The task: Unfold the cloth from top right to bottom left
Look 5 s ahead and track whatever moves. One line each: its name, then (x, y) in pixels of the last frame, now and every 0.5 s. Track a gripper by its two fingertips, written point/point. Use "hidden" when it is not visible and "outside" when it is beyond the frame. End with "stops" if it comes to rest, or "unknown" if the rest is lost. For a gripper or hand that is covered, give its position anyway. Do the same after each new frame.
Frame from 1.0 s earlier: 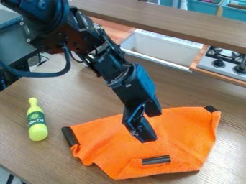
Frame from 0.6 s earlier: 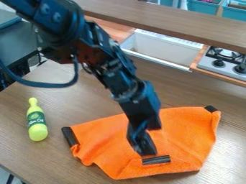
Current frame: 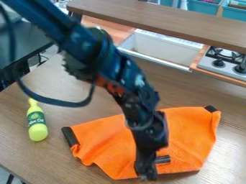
orange cloth: (146, 141) (146, 140) (145, 139) (145, 140) (144, 140) (142, 137) (141, 128) (135, 123) (128, 121) (123, 120) (122, 119)
black robot gripper: (143, 179)/(154, 176) (154, 182)/(160, 172) (154, 176)/(162, 168) (152, 172)/(161, 162) (143, 151)/(153, 140) (133, 120)/(141, 112) (123, 96)/(129, 91) (119, 87)/(124, 83) (114, 83)/(119, 78) (111, 79)/(116, 75) (111, 78)/(117, 74)

